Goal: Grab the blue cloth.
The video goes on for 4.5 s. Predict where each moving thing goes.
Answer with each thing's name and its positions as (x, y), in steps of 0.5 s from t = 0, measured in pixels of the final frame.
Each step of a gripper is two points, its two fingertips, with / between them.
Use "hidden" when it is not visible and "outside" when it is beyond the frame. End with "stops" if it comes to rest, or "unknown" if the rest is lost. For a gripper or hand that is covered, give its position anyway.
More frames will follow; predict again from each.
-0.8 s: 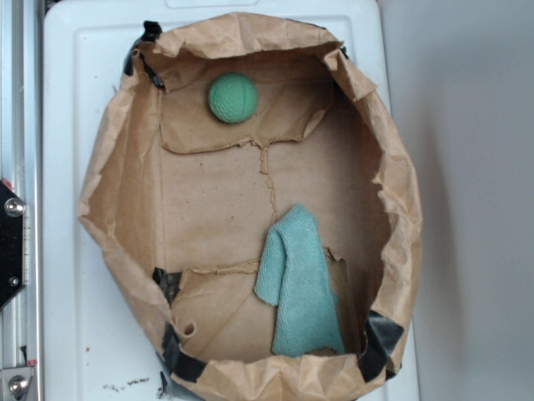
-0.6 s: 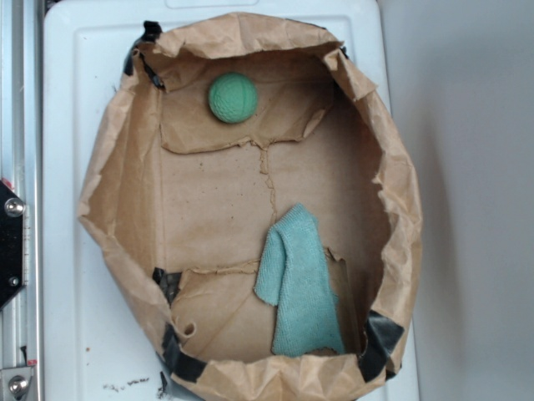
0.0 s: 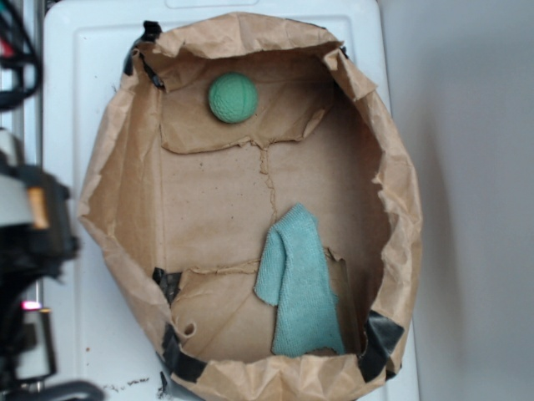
blue cloth: (299, 286) (299, 286) (299, 286) (299, 286) (299, 286) (299, 286) (299, 286) (301, 284) (305, 282) (317, 269)
robot's right gripper: (54, 183)/(61, 314) (201, 172)/(218, 283) (281, 161)/(318, 246) (292, 164)/(335, 242) (288, 172)/(329, 249) (291, 204)/(325, 275) (312, 234)/(350, 300) (325, 244)/(350, 280) (339, 244)/(353, 264) (355, 203)/(367, 225)

